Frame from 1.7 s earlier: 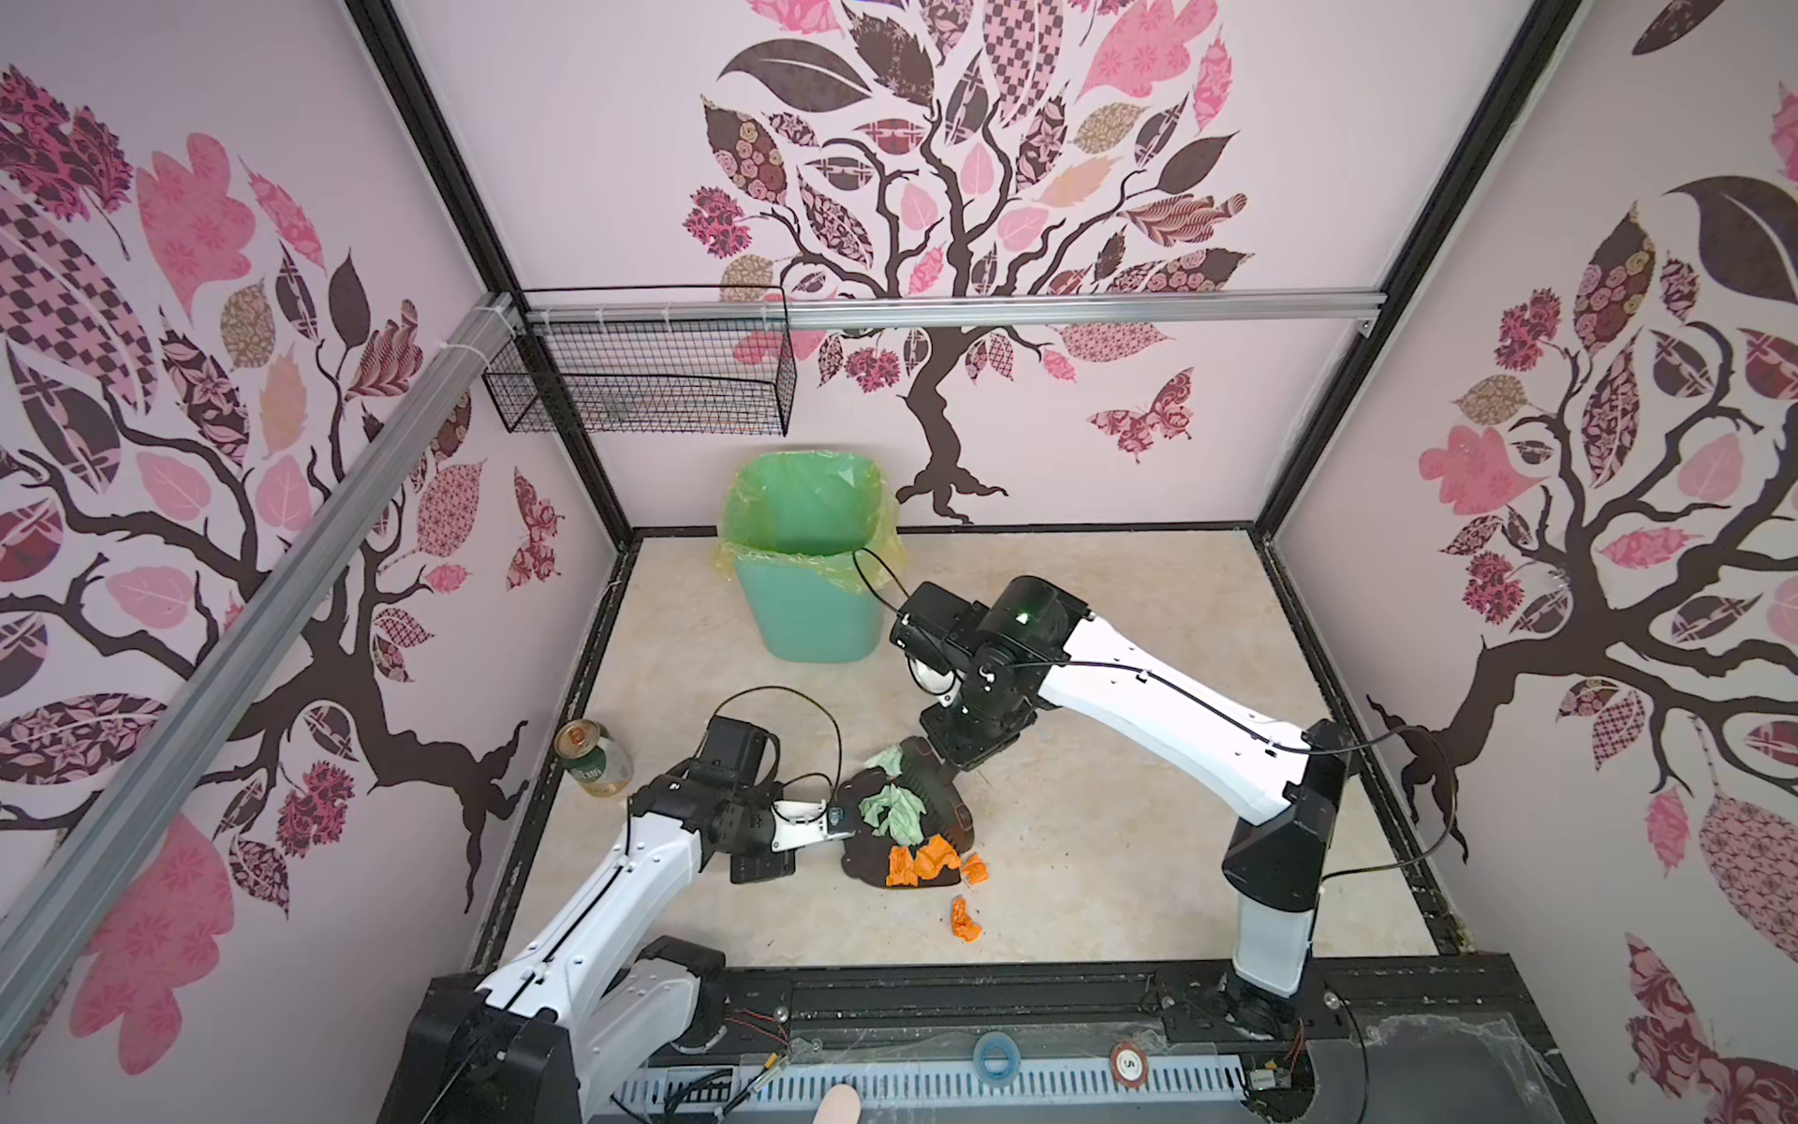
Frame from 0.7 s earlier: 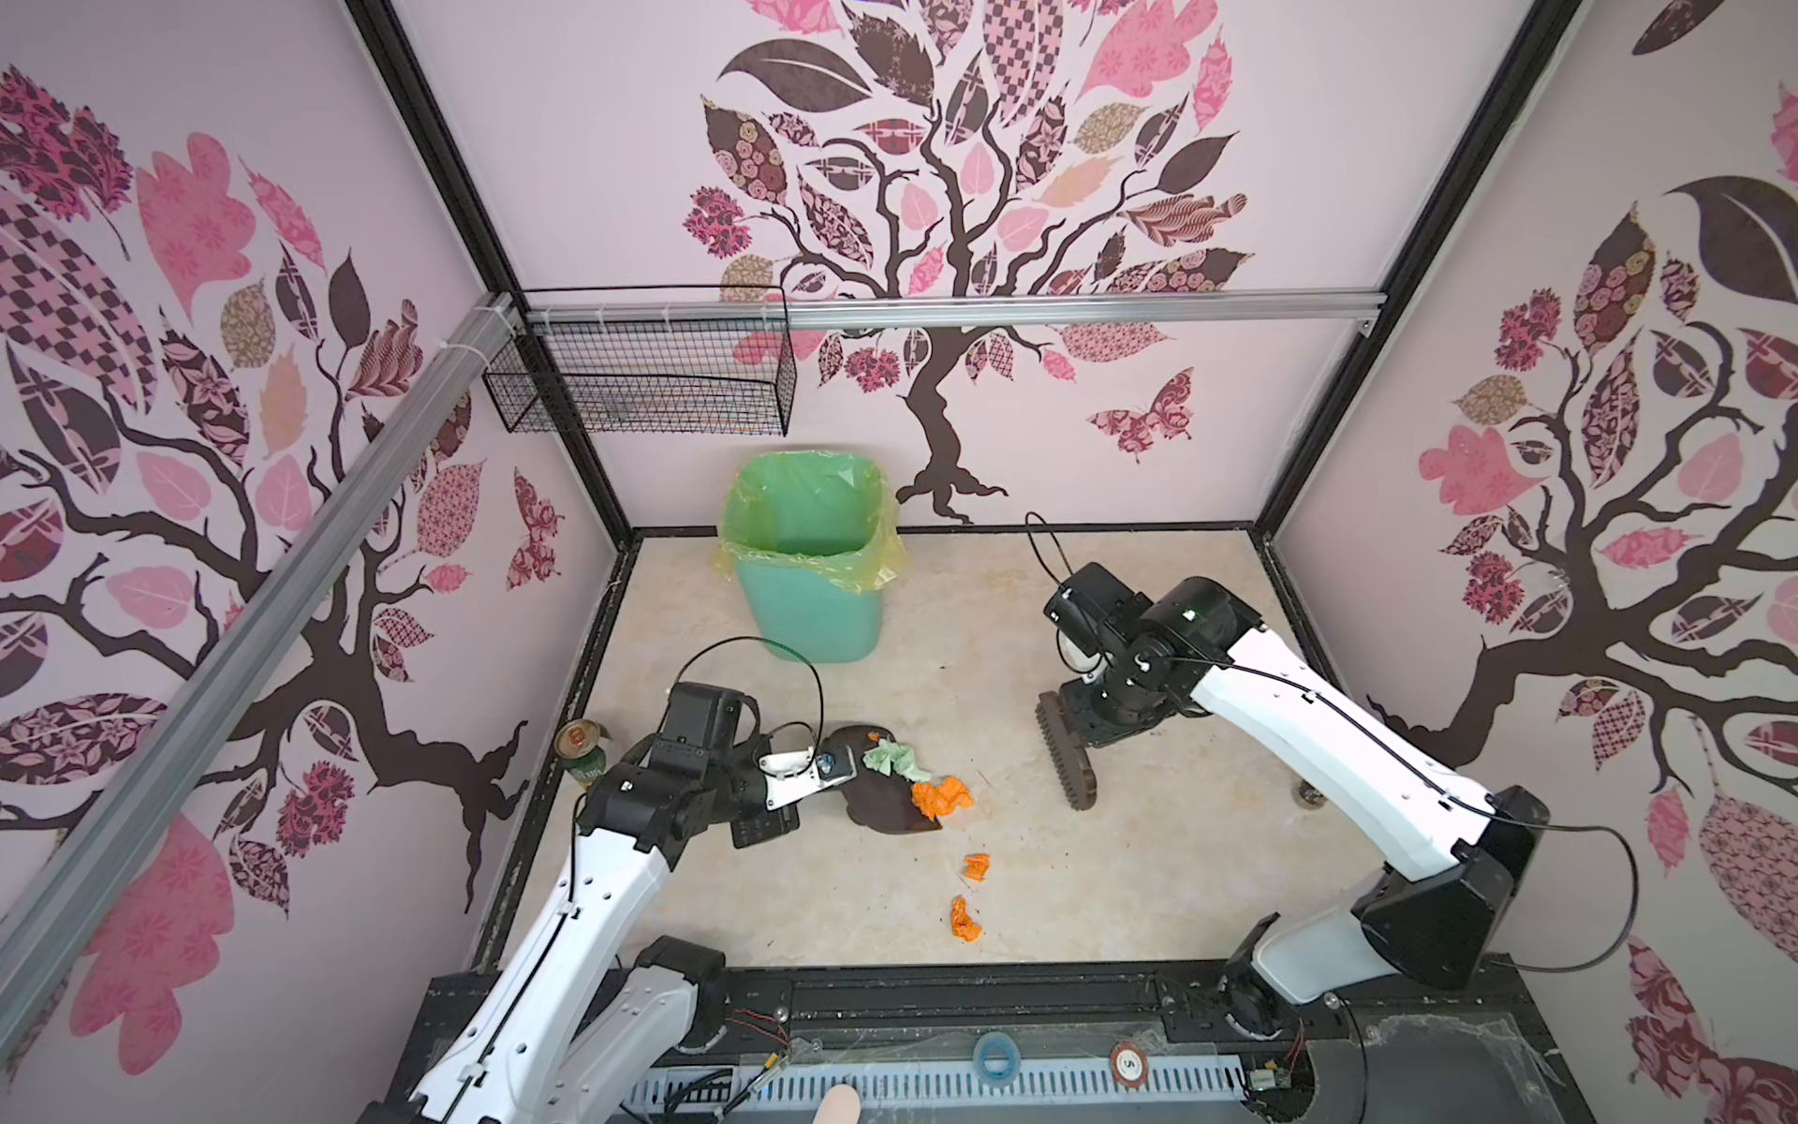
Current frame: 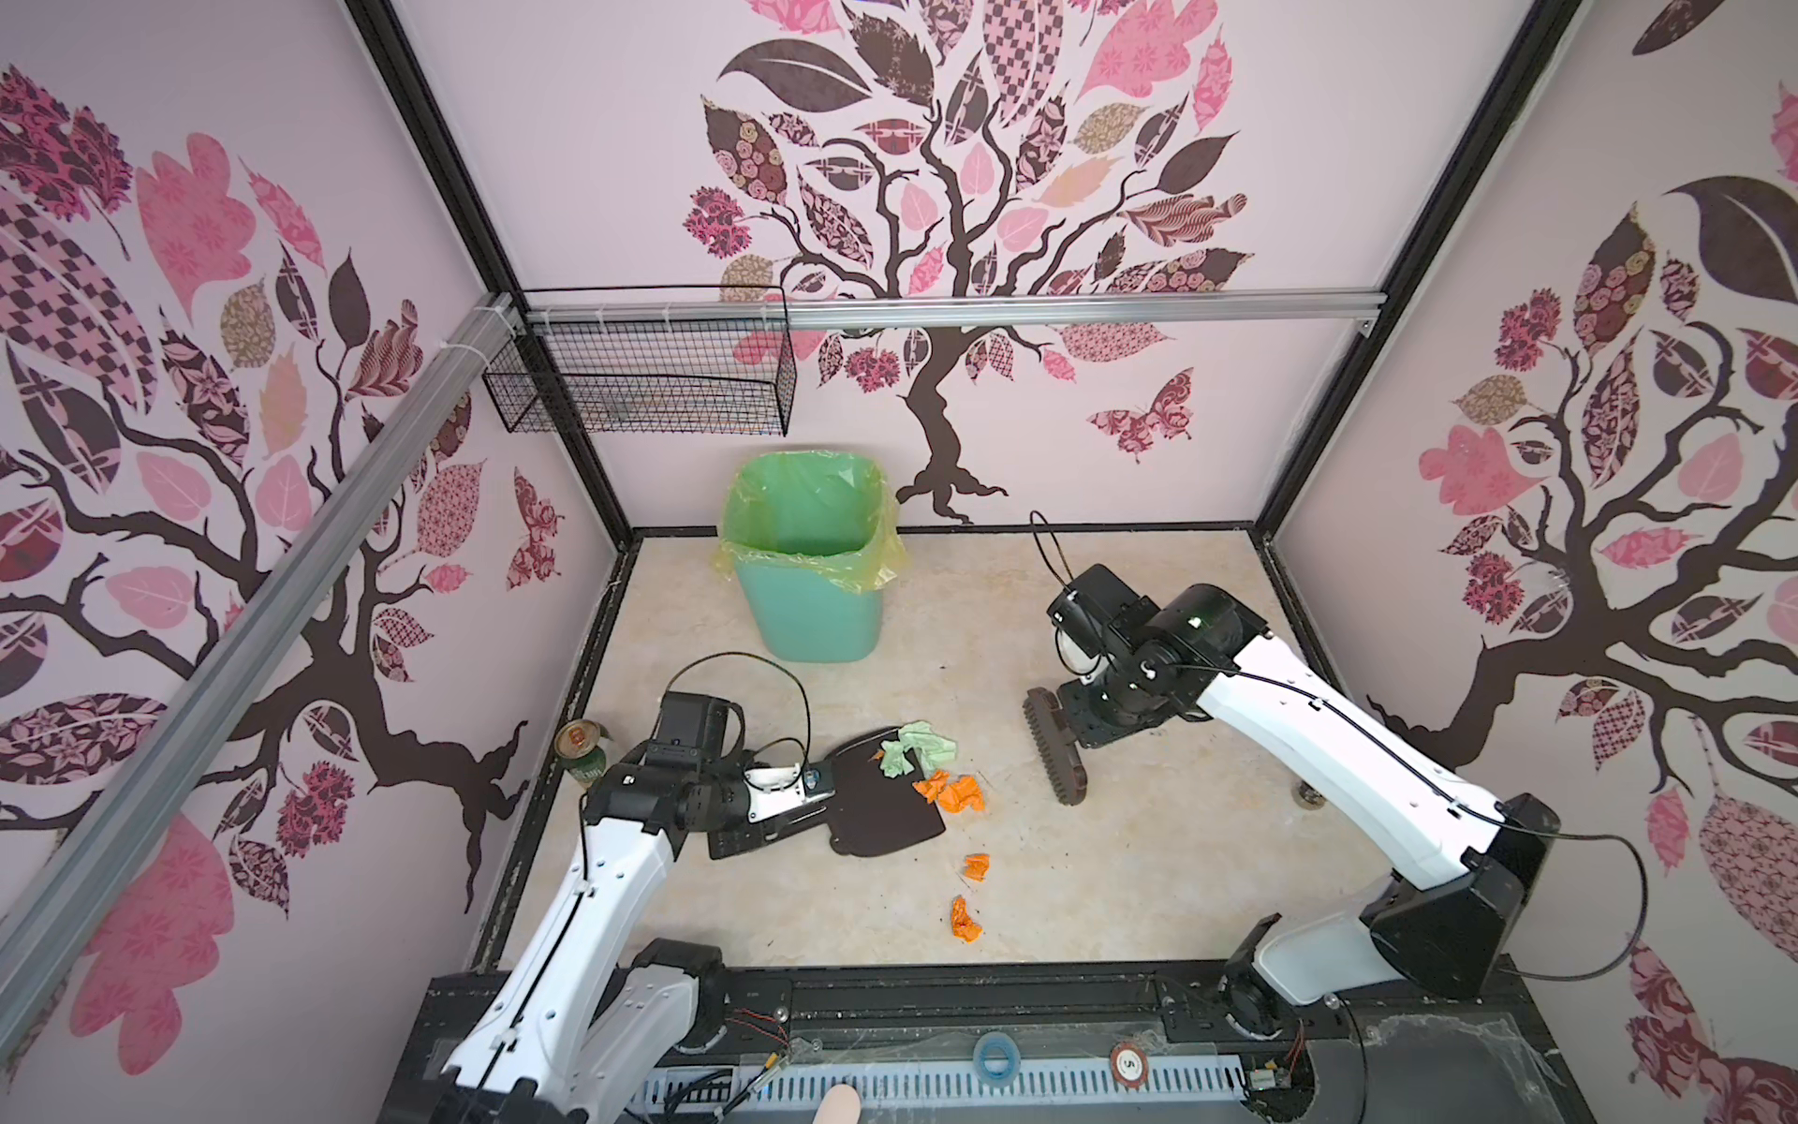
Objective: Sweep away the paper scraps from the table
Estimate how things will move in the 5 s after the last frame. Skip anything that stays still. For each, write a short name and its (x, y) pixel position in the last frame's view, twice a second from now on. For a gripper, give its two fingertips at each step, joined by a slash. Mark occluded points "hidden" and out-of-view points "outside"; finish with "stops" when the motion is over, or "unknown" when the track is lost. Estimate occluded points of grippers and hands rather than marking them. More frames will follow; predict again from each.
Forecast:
brown hand brush: (1065, 742) (1064, 744) (1063, 746) (1062, 747) (1059, 746) (1009, 733) (962, 740) (935, 764) (1048, 728) (1038, 809) (984, 827)
green paper scrap: (924, 745) (924, 745) (924, 745) (929, 746) (935, 747) (935, 747) (910, 746) (868, 745) stops
large green paper scrap: (899, 756) (899, 756) (899, 756) (901, 763) (905, 773) (905, 773) (895, 783) (879, 801) (885, 792) (884, 807) (874, 817)
orange paper scrap: (935, 790) (935, 790) (935, 790) (938, 791) (941, 792) (941, 792) (928, 809) (907, 837) (921, 826) (925, 836) (902, 848)
orange paper scrap: (964, 795) (964, 795) (964, 795) (965, 795) (966, 795) (966, 795) (952, 816) (927, 851) (944, 843) (950, 842) (926, 846)
robot's left gripper: (777, 793)/(781, 819) (767, 811)/(764, 857) (785, 806)/(784, 855) (786, 814)/(789, 847) (788, 817)/(791, 836) (788, 817)/(791, 836) (783, 821)/(786, 840) (774, 829)/(777, 848) (776, 820)/(778, 839) (774, 831)/(776, 850) (773, 836)/(774, 855)
robot's right gripper: (1081, 727)/(1096, 721) (1080, 735)/(1095, 728) (1080, 733)/(1095, 727) (1079, 732)/(1094, 726) (1076, 732)/(1091, 725) (1028, 709)/(1042, 703) (962, 730)/(976, 722) (955, 736)/(969, 728) (1069, 717)/(1085, 711) (1076, 788)/(1092, 782) (1006, 808)/(1021, 802)

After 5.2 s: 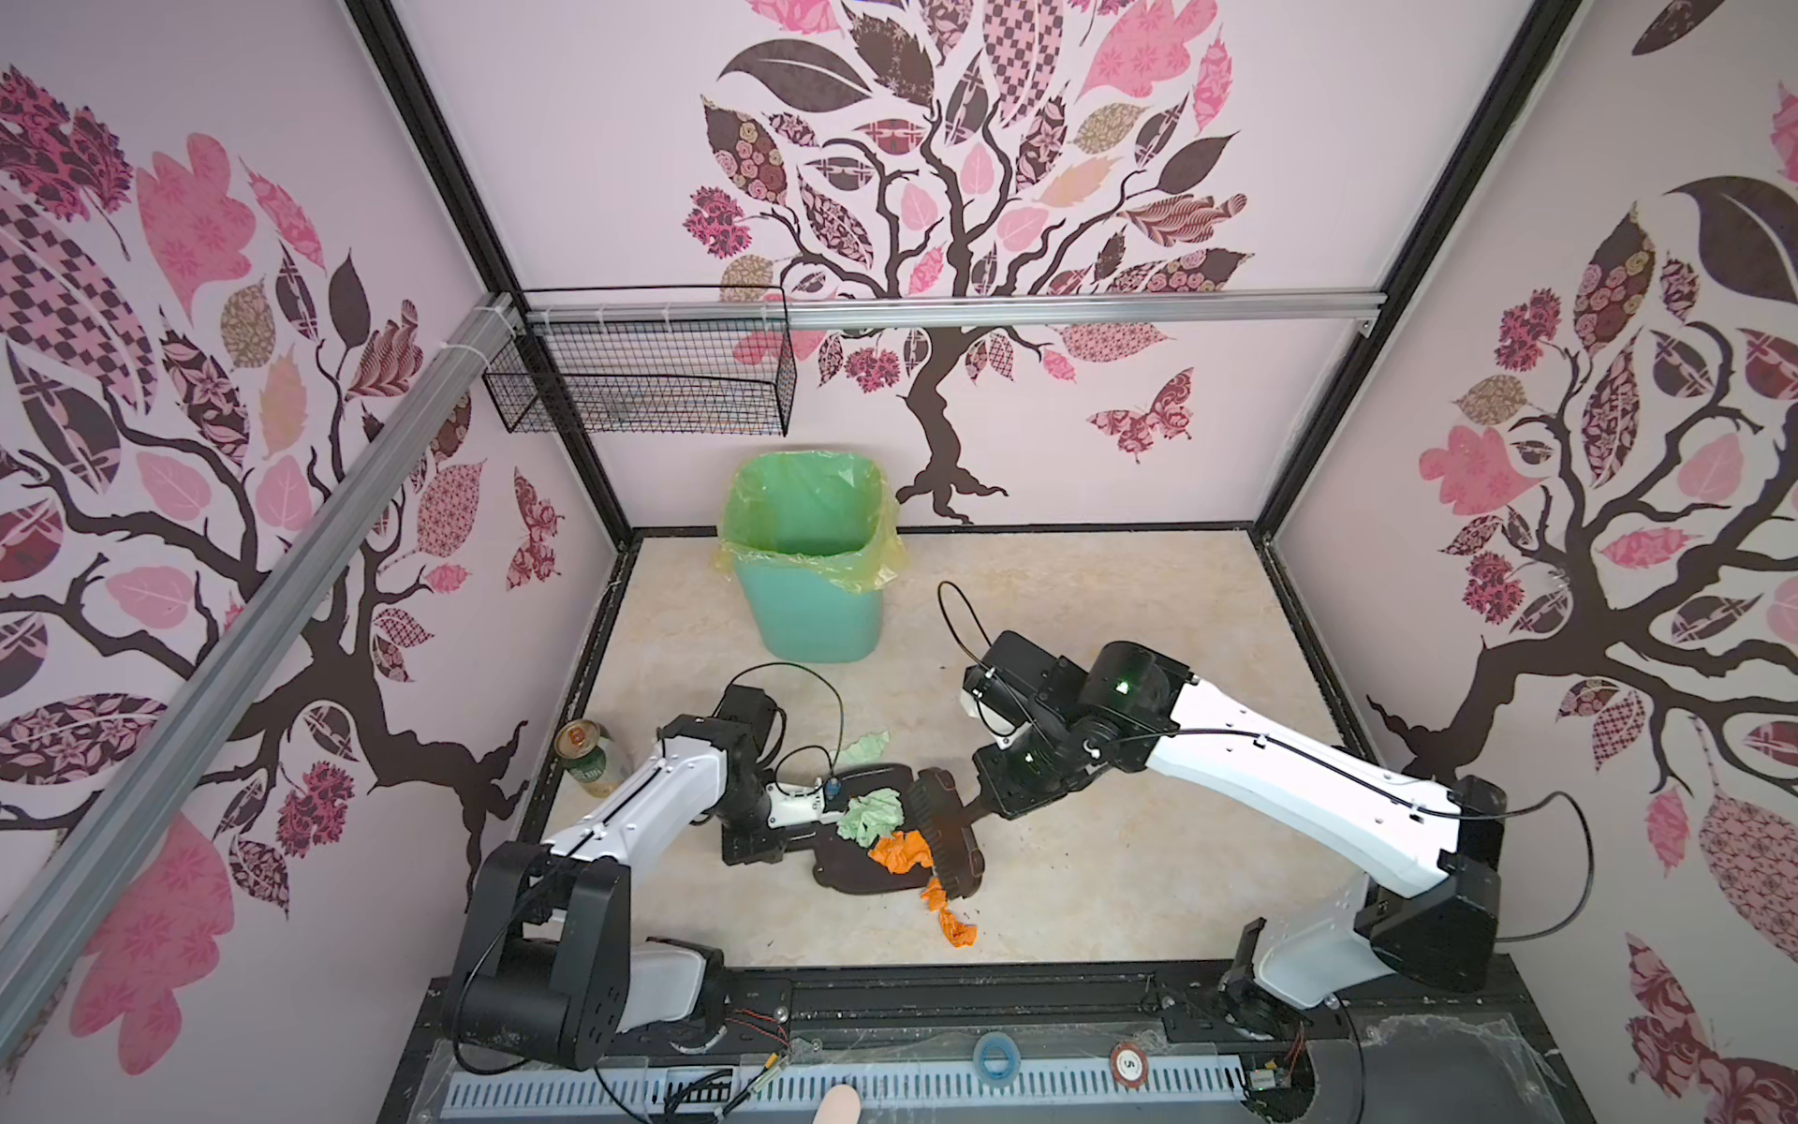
dark brown dustpan: (860, 829) (866, 827) (861, 804) (850, 768) (839, 732) (827, 682) (812, 623) (800, 574) (795, 540) (787, 512) (782, 497)
brown hand brush: (958, 826) (974, 770) (996, 753) (1021, 764) (1046, 774) (1049, 779) (1047, 784) (1040, 784) (1020, 780) (993, 775) (963, 770)
large green paper scrap: (868, 818) (864, 806) (856, 779) (845, 743) (834, 707) (822, 660) (809, 606) (797, 565) (792, 546) (786, 533) (789, 529)
orange paper scrap: (888, 851) (890, 835) (885, 810) (875, 778) (864, 745) (853, 698) (840, 643) (828, 601) (821, 580) (816, 563) (819, 552)
orange paper scrap: (910, 849) (910, 825) (907, 794) (901, 760) (895, 726) (885, 680) (875, 628) (864, 588) (856, 570) (846, 551) (841, 541)
orange paper scrap: (935, 894) (923, 872) (914, 843) (907, 810) (900, 777) (889, 727) (876, 668) (866, 625) (871, 656) (874, 674) (874, 674)
robot's left gripper: (773, 837)/(774, 856) (776, 839)/(777, 858) (776, 839)/(778, 858) (760, 810)/(762, 831) (741, 760)/(741, 780) (731, 671)/(731, 690) (716, 618)/(717, 637) (703, 582)/(705, 601) (692, 554)/(695, 572) (683, 522)/(687, 540) (689, 506)/(694, 525)
robot's right gripper: (985, 802)/(1001, 796) (974, 757)/(989, 752) (1073, 742)/(1090, 738) (1081, 751)/(1097, 747) (1076, 762)/(1092, 758) (1078, 772)/(1093, 767) (1078, 781)/(1093, 776) (1072, 783)/(1087, 779) (1058, 781)/(1073, 776) (1028, 775)/(1042, 770) (1004, 776)/(1018, 772)

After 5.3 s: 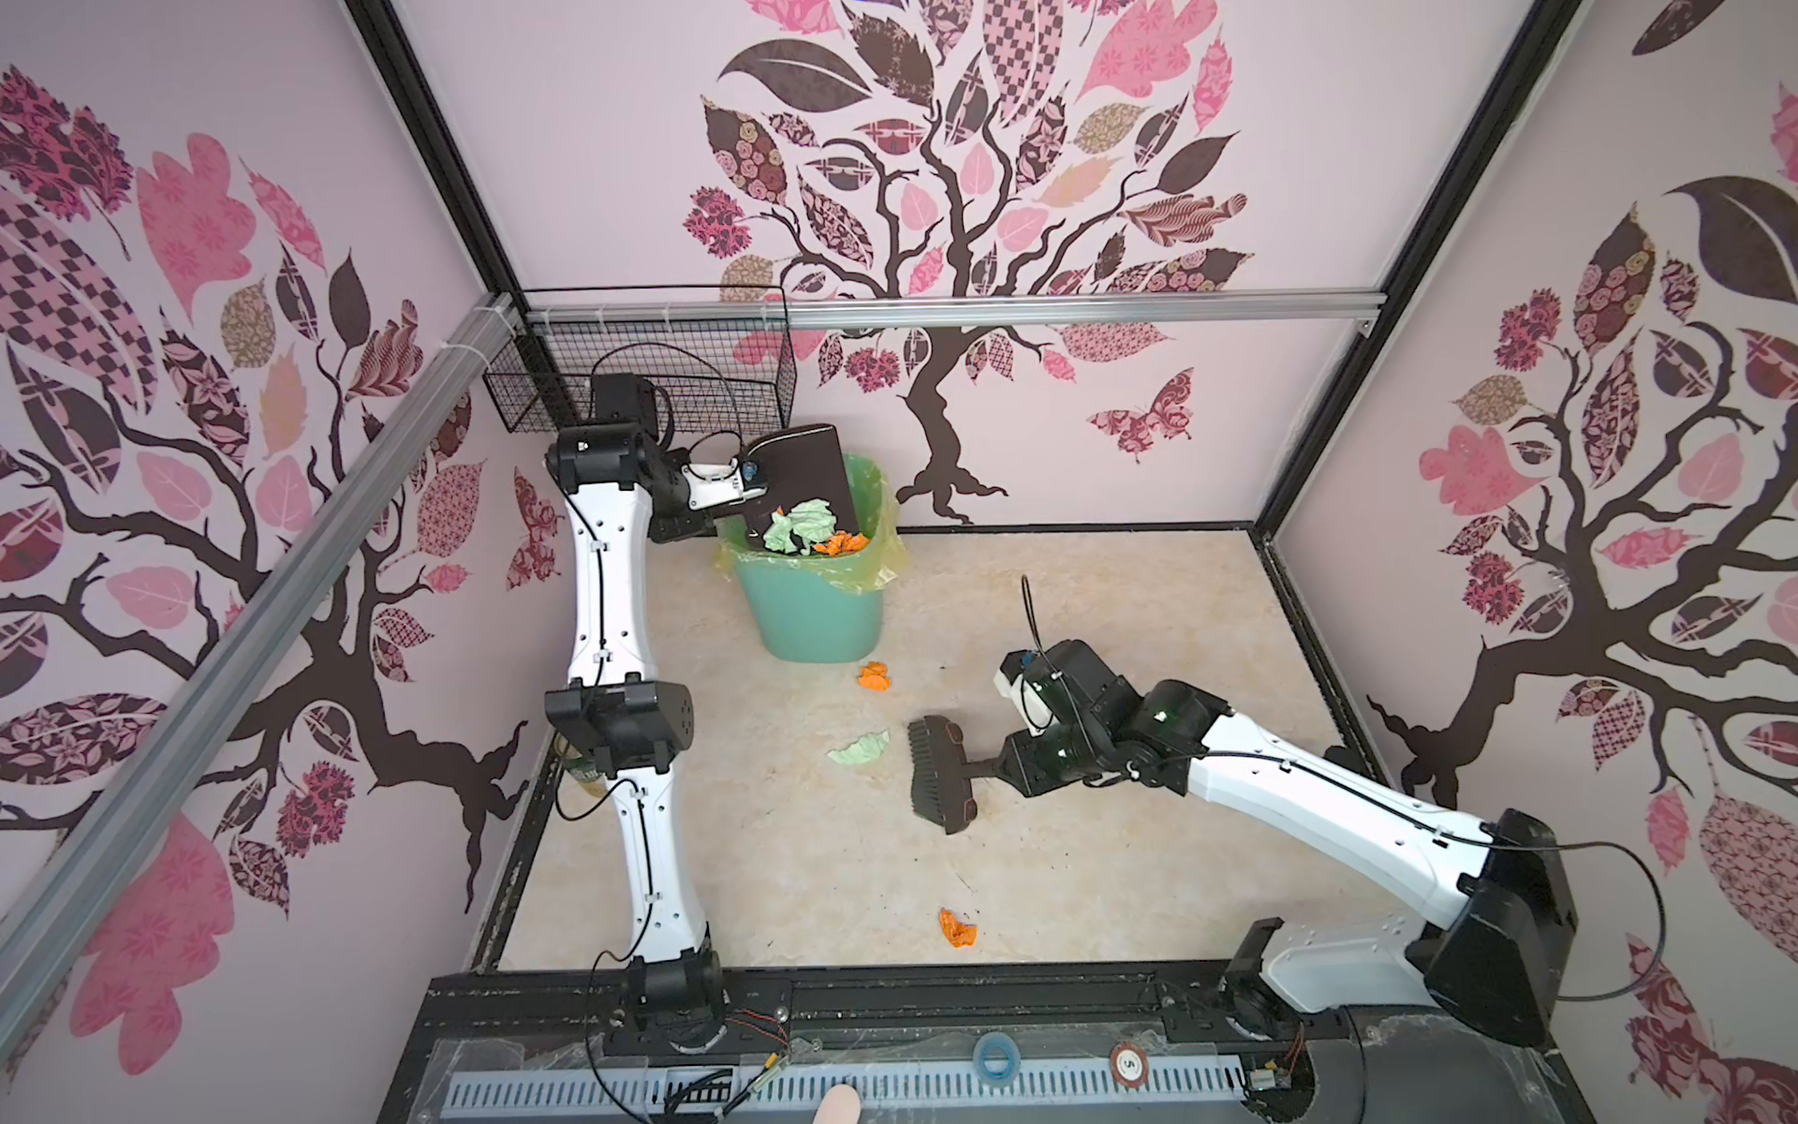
dark brown dustpan: (787, 492) (784, 434) (791, 423) (785, 444) (774, 464) (775, 453) (783, 546) (779, 713) (771, 733) stops
brown hand brush: (952, 770) (945, 770) (954, 774) (960, 777) (962, 778) (970, 778) (994, 762) (930, 718) (874, 690) (877, 677) (906, 722)
large green paper scrap: (801, 525) (790, 506) (781, 469) (772, 486) hidden hidden hidden hidden hidden hidden hidden
robot's left gripper: (691, 500)/(696, 518) (681, 440)/(687, 460) (697, 419)/(700, 439) (677, 425)/(678, 445) (664, 413)/(660, 434) (665, 382)/(667, 404) (668, 576)/(673, 602) (665, 789)/(672, 812) (670, 767)/(676, 789) stops
robot's right gripper: (998, 776)/(1011, 772) (994, 777)/(1007, 773) (1005, 781)/(1018, 776) (1010, 784)/(1023, 779) (1011, 784)/(1024, 779) (1021, 787)/(1034, 782) (1041, 766)/(1055, 760) (980, 715)/(993, 711) (890, 687)/(900, 694) (918, 676)/(927, 685) (956, 714)/(966, 721)

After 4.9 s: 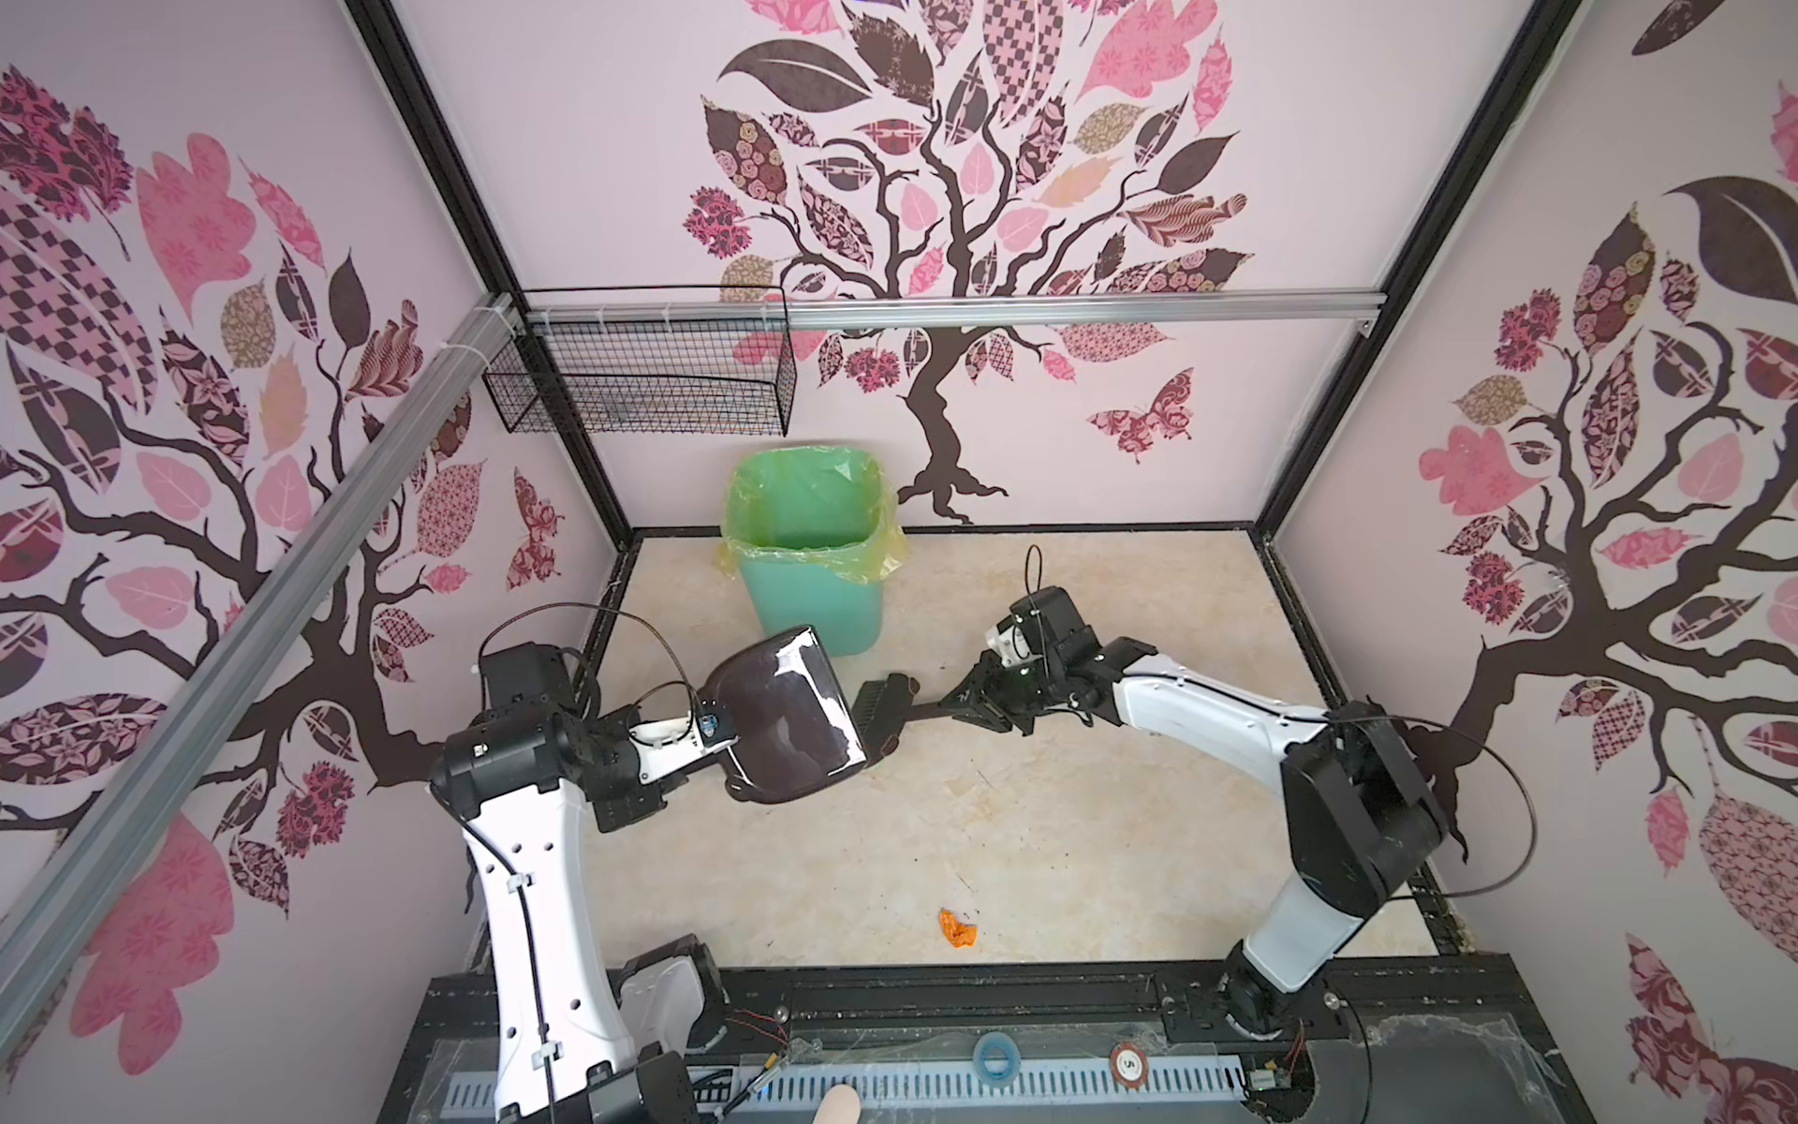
dark brown dustpan: (770, 722) (792, 762) (812, 835) (809, 825) (812, 826) (818, 829) (826, 832) (823, 815) stops
brown hand brush: (896, 714) (972, 776) (1006, 888) (986, 920) (954, 881) (961, 800) (975, 708) (1010, 735) (1022, 742) stops
green paper scrap: hidden hidden (980, 815) (980, 815) (980, 815) (999, 784) (1023, 745) hidden hidden hidden hidden
orange paper scrap: (958, 927) (958, 927) (958, 927) hidden (921, 910) (936, 854) (955, 784) stops
robot's left gripper: (671, 755)/(678, 777) (691, 788)/(695, 810) (719, 851)/(719, 871) (722, 845)/(723, 863) (722, 843)/(722, 861) (724, 840)/(724, 858) (742, 843)/(740, 861) (739, 787)/(743, 845) (745, 817)/(747, 839) (745, 842)/(746, 857) (746, 826)/(747, 841)
robot's right gripper: (942, 706)/(952, 714) (1024, 758)/(1036, 763) (1059, 830)/(1071, 826) (1048, 865)/(1058, 856) (986, 827)/(996, 817) (1010, 748)/(1021, 739) (1016, 690)/(1028, 683) (1050, 717)/(1063, 709) (1069, 728)/(1081, 720) stops

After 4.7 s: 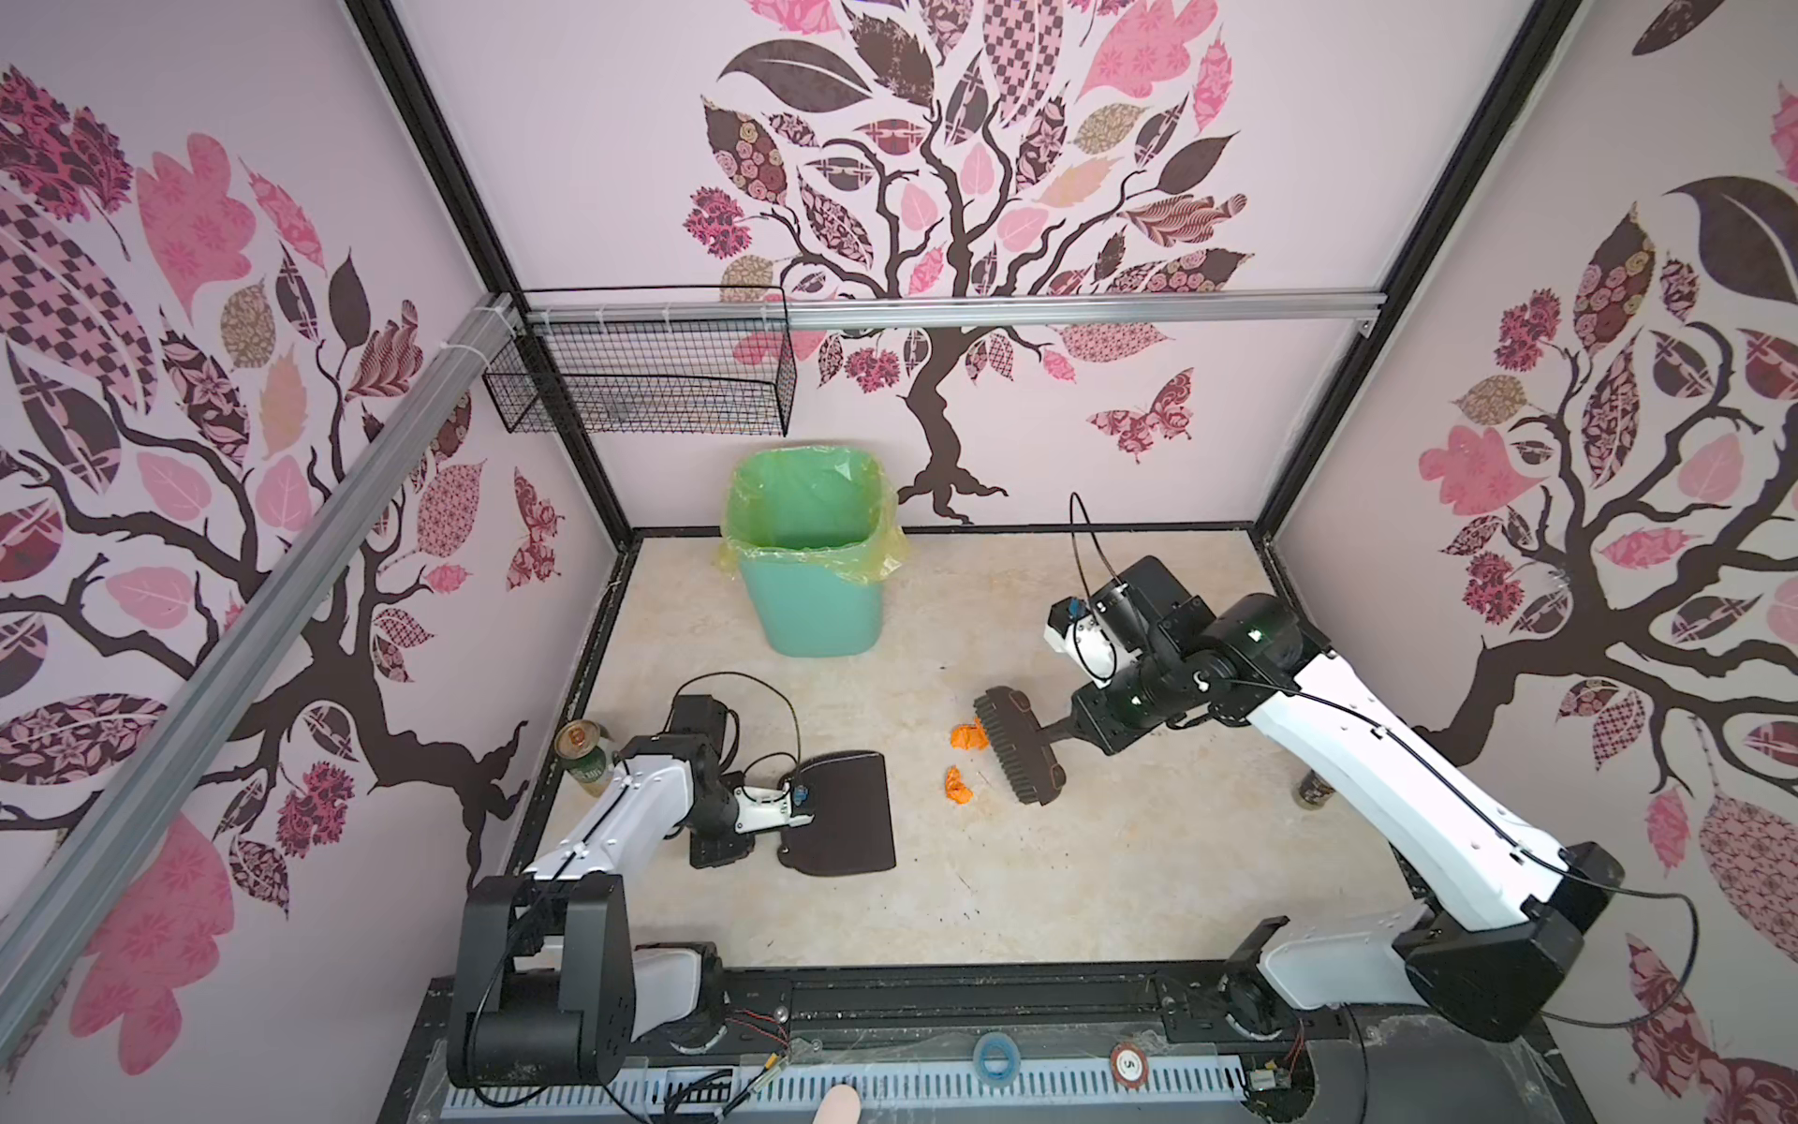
dark brown dustpan: (823, 812) (823, 812) (823, 812) (823, 812) (823, 810) (825, 798) (840, 807) (832, 798) (846, 776) (865, 793) (868, 797)
brown hand brush: (1031, 742) (1027, 748) (1025, 750) (1025, 750) (1025, 750) (1025, 753) (1059, 683) (1084, 677) (1062, 702) (985, 727) (995, 706)
green paper scrap: hidden hidden hidden hidden hidden hidden (1023, 745) (1023, 745) (1023, 745) (976, 792) (947, 814)
orange paper scrap: (969, 733) (969, 733) (969, 733) (969, 733) (969, 733) (969, 733) (969, 733) (969, 733) (969, 733) (939, 758) (913, 776)
orange paper scrap: (955, 784) (955, 784) (955, 784) (955, 784) (955, 784) (955, 784) (955, 784) (955, 784) (955, 784) (948, 796) (926, 818)
robot's left gripper: (746, 835)/(746, 849) (745, 814)/(746, 830) (745, 815)/(745, 829) (747, 823)/(747, 837) (748, 818)/(748, 833) (750, 809)/(750, 812) (756, 823)/(756, 825) (752, 801)/(752, 803) (765, 784)/(765, 786) (784, 802)/(784, 804) (790, 809)/(790, 811)
robot's right gripper: (1073, 729)/(1086, 721) (1069, 731)/(1082, 723) (1068, 738)/(1081, 730) (1067, 736)/(1080, 728) (1067, 736)/(1080, 728) (1065, 737)/(1078, 729) (1087, 680)/(1101, 673) (1086, 662)/(1099, 654) (1060, 687)/(1072, 678) (993, 709)/(1005, 700) (969, 697)/(982, 691)

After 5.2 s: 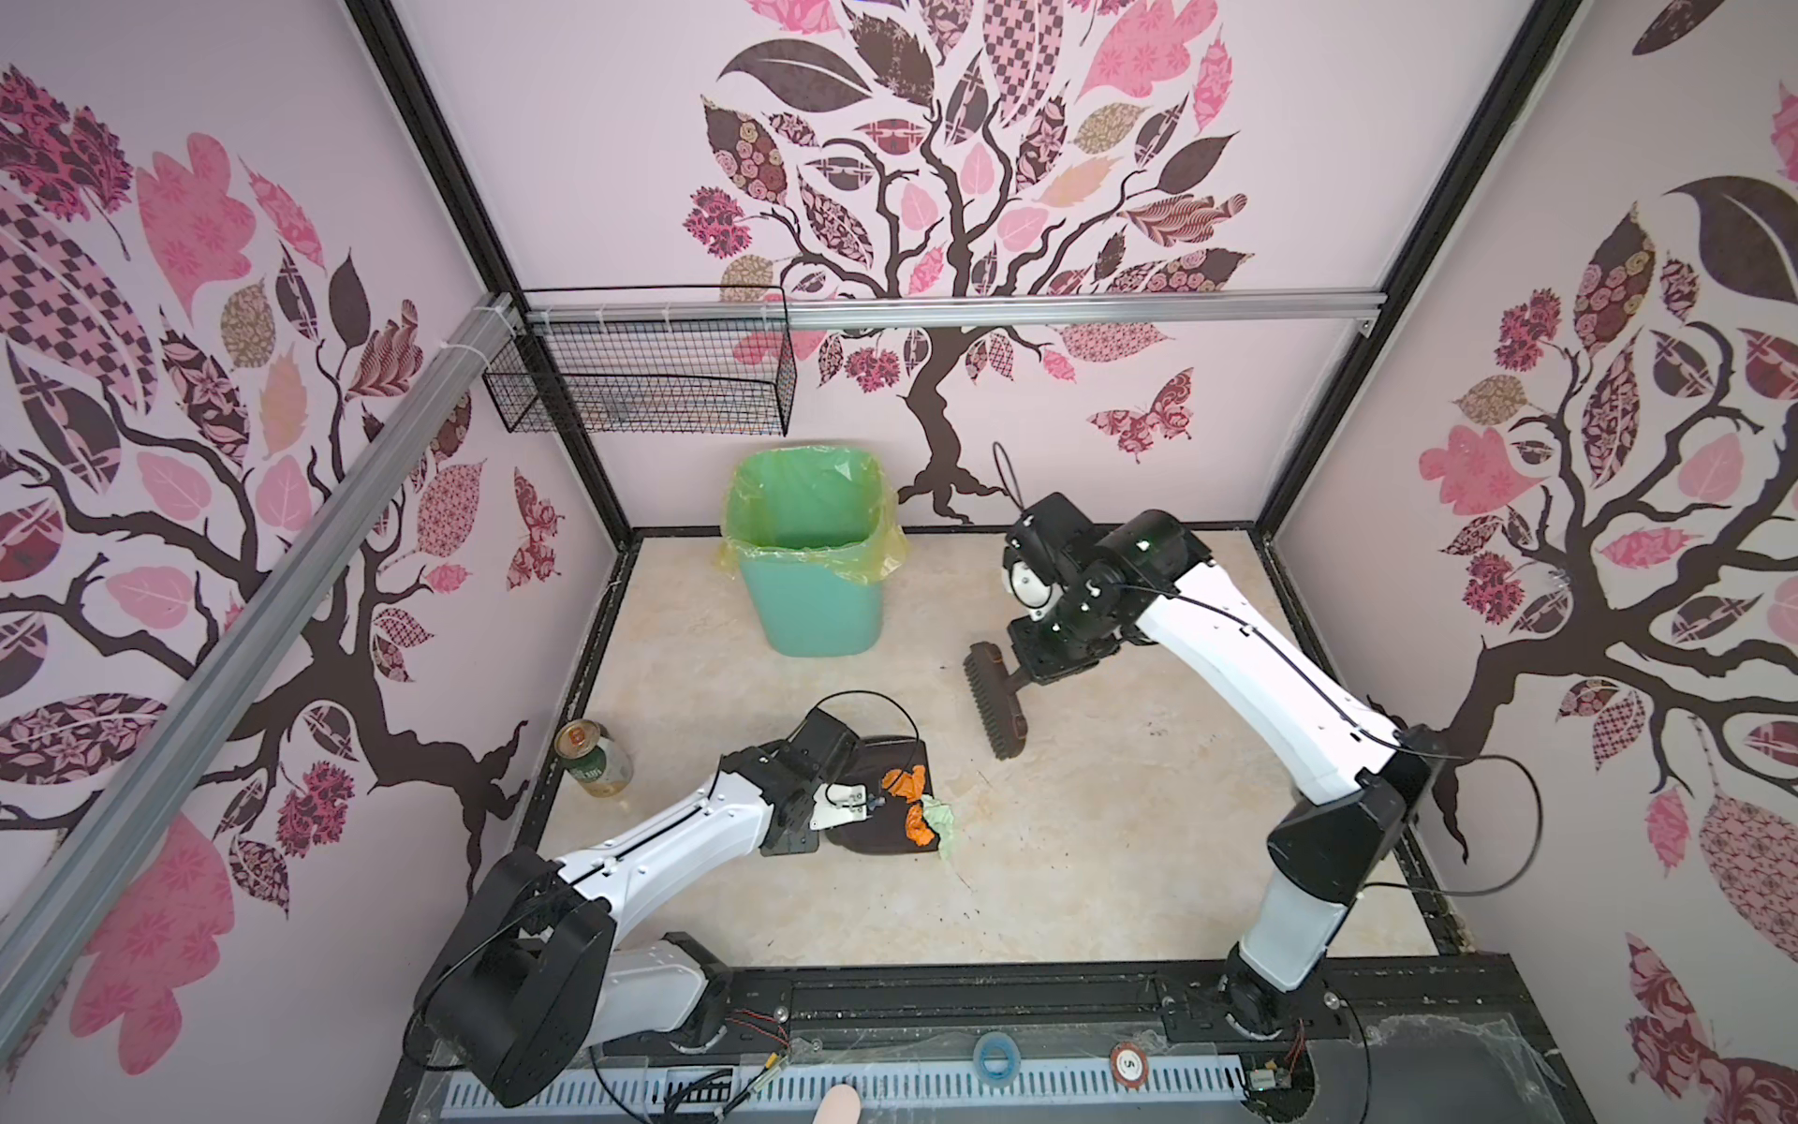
dark brown dustpan: (868, 798) (872, 809) (874, 815) (877, 795) (874, 753) (865, 717) (857, 643) (829, 562) (800, 528) (784, 520) (765, 491)
brown hand brush: (1003, 697) (983, 768) (958, 784) (1020, 717) (1056, 750) (1054, 760) (1056, 773) (1059, 784) (1049, 797) (1037, 801) (1026, 803)
green paper scrap: (938, 821) (931, 819) (913, 804) (921, 787) (924, 745) (921, 706) (913, 627) (882, 545) (845, 519) (829, 509) (813, 477)
orange paper scrap: (905, 781) (901, 790) (891, 784) (891, 764) (891, 719) (884, 681) (874, 604) (846, 525) (811, 499) (792, 492) (774, 460)
orange paper scrap: (919, 826) (919, 837) (905, 835) (907, 812) (907, 770) (901, 734) (893, 655) (865, 568) (828, 539) (809, 531) (796, 499)
robot's left gripper: (791, 809)/(791, 811) (792, 821)/(792, 823) (793, 823)/(793, 825) (794, 803)/(794, 805) (785, 767)/(785, 769) (766, 723)/(766, 725) (757, 656)/(757, 658) (728, 579)/(729, 581) (699, 543)/(699, 545) (682, 538)/(682, 540) (669, 511)/(670, 512)
robot's right gripper: (1022, 675)/(1037, 670) (1033, 773)/(1048, 771) (997, 760)/(1012, 761) (1069, 703)/(1085, 704) (1093, 737)/(1109, 737) (1094, 749)/(1109, 748) (1097, 764)/(1113, 764) (1102, 777)/(1117, 776) (1095, 789)/(1110, 788) (1087, 793)/(1101, 792) (1079, 796)/(1093, 795)

